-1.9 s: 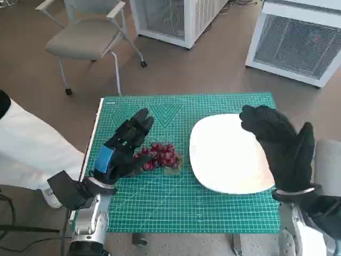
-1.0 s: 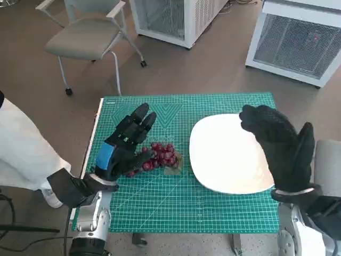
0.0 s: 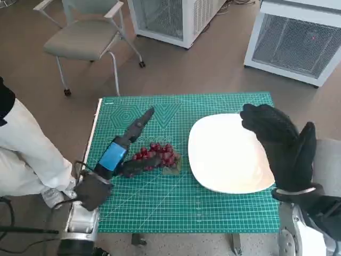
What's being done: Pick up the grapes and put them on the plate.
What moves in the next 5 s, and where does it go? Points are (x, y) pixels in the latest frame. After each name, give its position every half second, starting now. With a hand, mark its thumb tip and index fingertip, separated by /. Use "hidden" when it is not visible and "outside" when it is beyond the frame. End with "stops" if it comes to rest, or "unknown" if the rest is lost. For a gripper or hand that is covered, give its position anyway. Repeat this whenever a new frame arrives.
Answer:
bunch of red grapes: (155, 159) (155, 159) (155, 159) (155, 159) (155, 159) (155, 159) (156, 158) (155, 157) (155, 153) (154, 149) (156, 144)
left robot hand: (160, 160)/(153, 108) (161, 163)/(164, 123) (161, 166)/(176, 138) (164, 169)/(175, 139) (164, 167)/(172, 140) (164, 165)/(173, 139) (165, 163)/(175, 140) (165, 160)/(176, 141) (164, 156)/(176, 138) (164, 153)/(175, 135) (167, 149)/(179, 131)
right robot hand: (311, 123)/(246, 106) (311, 126)/(246, 109) (312, 129)/(247, 111) (311, 128)/(248, 111) (313, 128)/(248, 111) (313, 128)/(249, 111) (314, 129)/(249, 111) (314, 128)/(249, 111) (314, 128)/(249, 110) stops

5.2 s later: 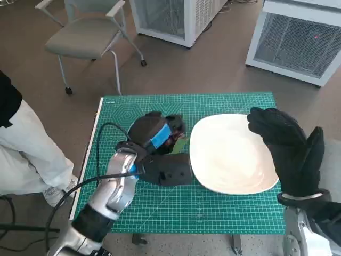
bunch of red grapes: (159, 141) (165, 132) (183, 137) (206, 140) (218, 143) (222, 145) (233, 150) (243, 155) stops
left robot hand: (169, 146)/(183, 129) (176, 138)/(194, 116) (191, 142)/(210, 125) (214, 147)/(234, 130) (225, 150)/(246, 133) (228, 151)/(251, 135) (232, 153)/(254, 124) (231, 153)/(252, 110) (216, 145)/(224, 97) (198, 137)/(195, 89) (175, 137)/(170, 93)
right robot hand: (319, 127)/(253, 109) (323, 127)/(256, 108) (331, 129)/(261, 108) (338, 132)/(270, 108) (340, 134)/(274, 108) (340, 136)/(276, 108) (340, 136)/(275, 109) (340, 136)/(275, 109) (340, 134)/(273, 109) (340, 133)/(271, 110) (337, 133)/(268, 110)

